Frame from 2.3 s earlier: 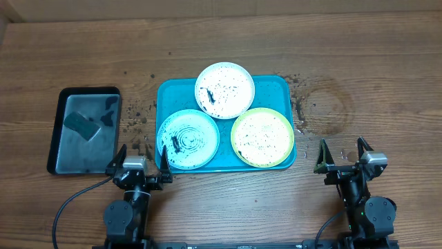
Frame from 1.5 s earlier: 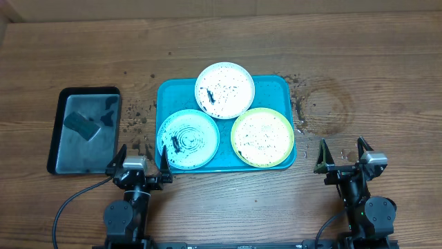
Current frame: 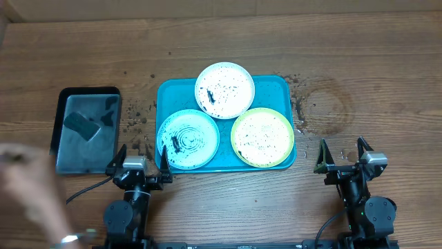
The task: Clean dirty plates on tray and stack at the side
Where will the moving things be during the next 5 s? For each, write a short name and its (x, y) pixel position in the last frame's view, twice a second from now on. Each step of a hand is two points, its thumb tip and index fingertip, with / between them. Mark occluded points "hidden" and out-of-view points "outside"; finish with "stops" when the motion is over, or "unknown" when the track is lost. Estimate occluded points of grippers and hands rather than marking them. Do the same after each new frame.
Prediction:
small black-tipped brush: (10, 158) (117, 154) (225, 149) (251, 143) (256, 137) (261, 131) (264, 133) (267, 137) (266, 135) (264, 132) (262, 130)
human hand: (6, 165)/(3, 149) (114, 159)/(114, 148) (222, 153)/(224, 146) (250, 146)/(253, 139) (259, 138)/(260, 132) (268, 131)/(268, 125) (272, 132)/(273, 125) (274, 135)/(277, 128) (273, 133)/(275, 126) (270, 131)/(272, 124) (266, 131)/(270, 124)

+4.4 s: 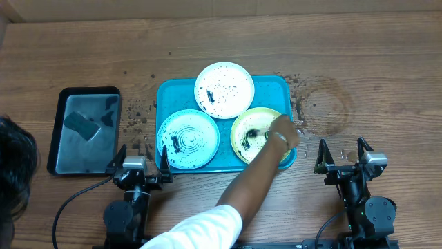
small black-tipped brush: (264, 132) (262, 130) (263, 127) (200, 84) hidden hidden hidden hidden hidden hidden hidden
human hand: (271, 131)/(273, 124) (267, 131)/(271, 124) (267, 129)/(272, 122) (213, 94)/(223, 84) outside outside outside outside outside outside outside

